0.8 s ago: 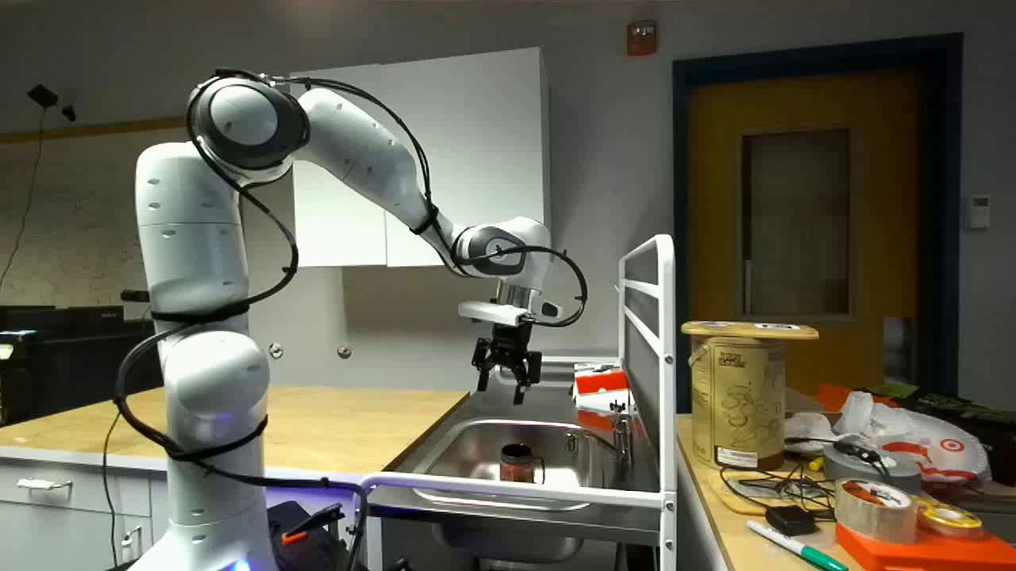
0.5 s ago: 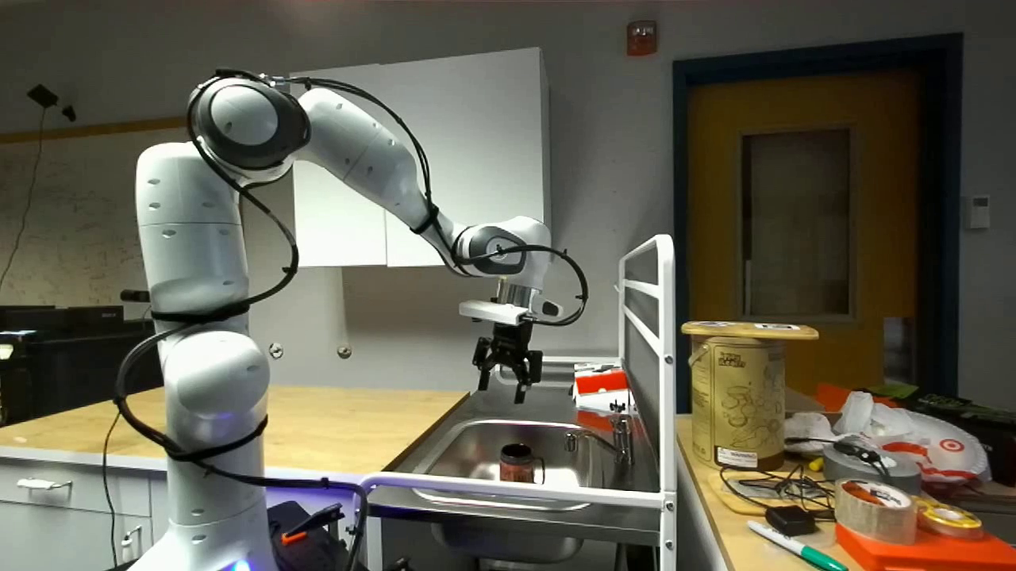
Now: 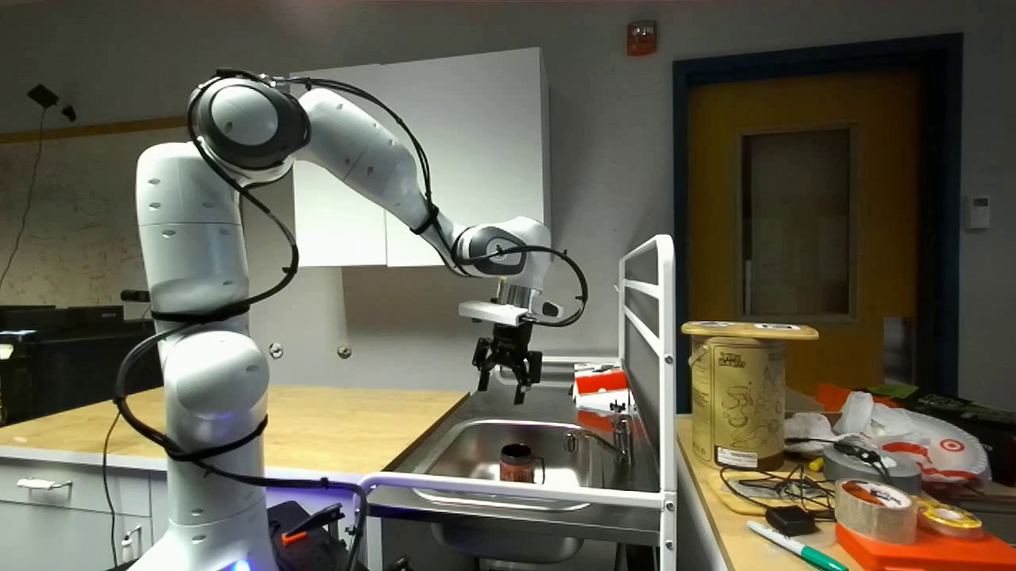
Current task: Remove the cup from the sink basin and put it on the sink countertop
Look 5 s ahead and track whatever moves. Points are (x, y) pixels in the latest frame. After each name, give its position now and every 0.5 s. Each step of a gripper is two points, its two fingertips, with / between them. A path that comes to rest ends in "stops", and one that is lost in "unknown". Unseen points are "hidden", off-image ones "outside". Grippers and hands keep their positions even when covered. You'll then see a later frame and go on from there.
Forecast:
red mug: (519, 466) (519, 466) (519, 466) (519, 466) (519, 466) (519, 466) (519, 466) (519, 464) (518, 453) (518, 441) (524, 424)
gripper: (518, 405)/(484, 392) (526, 409)/(493, 397) (542, 410)/(514, 400) (556, 408)/(532, 400) (554, 414)/(532, 406) (545, 434)/(524, 426) (538, 459)/(517, 450) (530, 486)/(515, 479) (524, 479)/(520, 477) (523, 456)/(520, 455) (536, 428)/(534, 427)

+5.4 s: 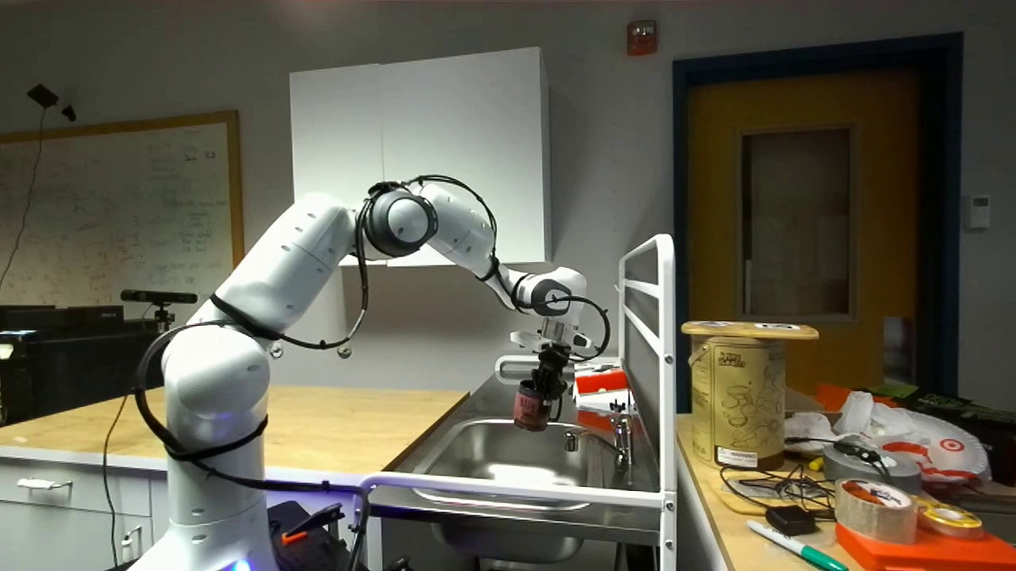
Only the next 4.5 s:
red mug: (533, 406) (521, 389) (506, 382) (495, 392) (496, 394) (497, 396) (503, 397) (513, 397) stops
gripper: (542, 414)/(540, 413) (531, 397)/(529, 396) (516, 386)/(514, 385) (504, 399)/(502, 398) (505, 403)/(503, 403) (506, 401)/(504, 401) (516, 400)/(514, 400) (527, 405)/(522, 404) (537, 408)/(523, 405) (531, 402)/(514, 400)

